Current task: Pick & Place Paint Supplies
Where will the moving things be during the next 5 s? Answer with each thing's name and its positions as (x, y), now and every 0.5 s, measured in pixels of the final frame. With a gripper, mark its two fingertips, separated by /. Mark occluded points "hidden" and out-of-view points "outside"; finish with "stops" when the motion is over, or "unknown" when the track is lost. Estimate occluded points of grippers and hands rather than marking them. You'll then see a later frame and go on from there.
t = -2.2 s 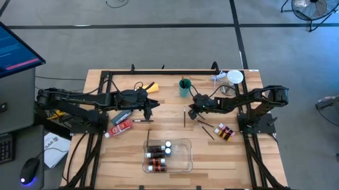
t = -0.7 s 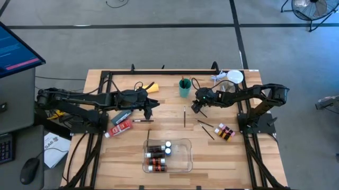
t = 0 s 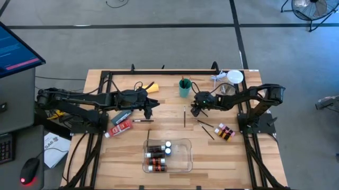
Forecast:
thin black paintbrush: (200, 110) (200, 111) (201, 109) (200, 110) (199, 105) (197, 91) (194, 78) (189, 78) (187, 79) (186, 81) (186, 83)
robot's left gripper: (158, 102)/(158, 102) (158, 102)/(158, 102) (158, 102)/(158, 102) (158, 102)/(158, 102) (159, 103)/(159, 103) (159, 103)/(159, 103) (158, 103)/(158, 103) (154, 109)/(154, 109) (156, 108)/(156, 108) (156, 106)/(156, 106) (156, 105)/(156, 105)
robot's right gripper: (192, 107)/(195, 104) (194, 106)/(195, 105) (194, 106)/(194, 106) (192, 102)/(192, 102) (192, 94)/(192, 94) (194, 78)/(194, 78) (195, 66)/(195, 66) (189, 66)/(189, 66) (188, 67)/(188, 67) (186, 71)/(186, 71) (185, 72)/(185, 72)

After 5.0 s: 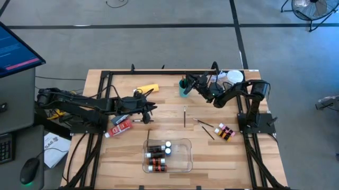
robot's left gripper: (156, 105)/(156, 105) (153, 108)/(153, 108) (154, 105)/(154, 105) (142, 95)/(142, 95) (141, 90)/(141, 90) (140, 90)/(140, 90) (144, 92)/(144, 92) (144, 93)/(144, 93) (145, 95)/(145, 95) (145, 97)/(145, 97) (147, 99)/(147, 99)
robot's right gripper: (185, 72)/(185, 72) (184, 74)/(185, 73) (193, 66)/(194, 65) (215, 60)/(214, 59) (222, 58)/(221, 57) (203, 79)/(203, 77) (203, 105)/(204, 104) (195, 114)/(196, 112) (195, 119)/(195, 117) (190, 119)/(191, 116) (195, 111)/(197, 109)

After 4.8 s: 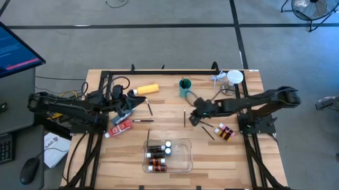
robot's left gripper: (145, 98)/(145, 98) (154, 104)/(154, 105) (159, 115)/(159, 115) (157, 112)/(157, 112) stops
robot's right gripper: (190, 113)/(192, 111) (197, 107)/(199, 105) (198, 114)/(199, 111) (196, 117)/(197, 114) (192, 121)/(193, 118) (193, 121)/(194, 119) (195, 121)/(195, 119) (195, 119)/(195, 119) (194, 113)/(194, 113) (192, 113)/(192, 113) (193, 115)/(195, 112)

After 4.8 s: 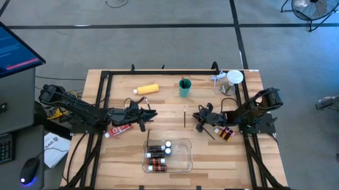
robot's right gripper: (193, 115)/(193, 114) (196, 117)/(197, 114) (197, 117)/(199, 115) (198, 115)/(198, 115) (196, 109)/(196, 109) (193, 114)/(193, 114) (193, 120)/(195, 117) (194, 117)/(197, 113) (189, 111)/(192, 108) (191, 116)/(193, 113) (192, 117)/(194, 113)

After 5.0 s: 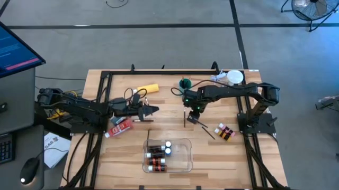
robot's left gripper: (158, 108)/(158, 108) (158, 113)/(158, 113) (158, 109)/(158, 109) (158, 107)/(158, 107) (157, 110)/(157, 110) (157, 113)/(157, 113) (157, 114)/(157, 114) (156, 115)/(156, 115) (156, 116)/(156, 116) stops
robot's right gripper: (192, 117)/(194, 113) (197, 118)/(198, 114) (190, 114)/(192, 110) (191, 103)/(194, 101) (189, 114)/(191, 110) (191, 115)/(193, 112) (189, 120)/(191, 115) (187, 117)/(189, 113) (186, 116)/(188, 112) (186, 115)/(188, 111) (191, 116)/(193, 112)

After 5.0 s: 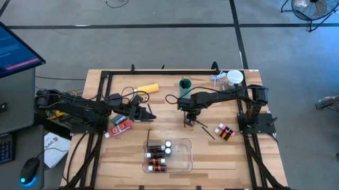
black paintbrush with pale tip: (198, 121) (198, 121) (198, 121) (198, 121) (198, 121) (198, 121) (198, 121) (198, 121) (196, 120) (193, 117) (192, 116)
robot's right gripper: (191, 116)/(193, 112) (188, 116)/(190, 112) (188, 118)/(190, 114) (188, 117)/(190, 114) (187, 118)/(189, 115) (189, 117)/(190, 116) (190, 117)/(190, 116) (188, 115)/(188, 115) (187, 114)/(187, 114) (185, 111)/(185, 111) (184, 109)/(184, 109)

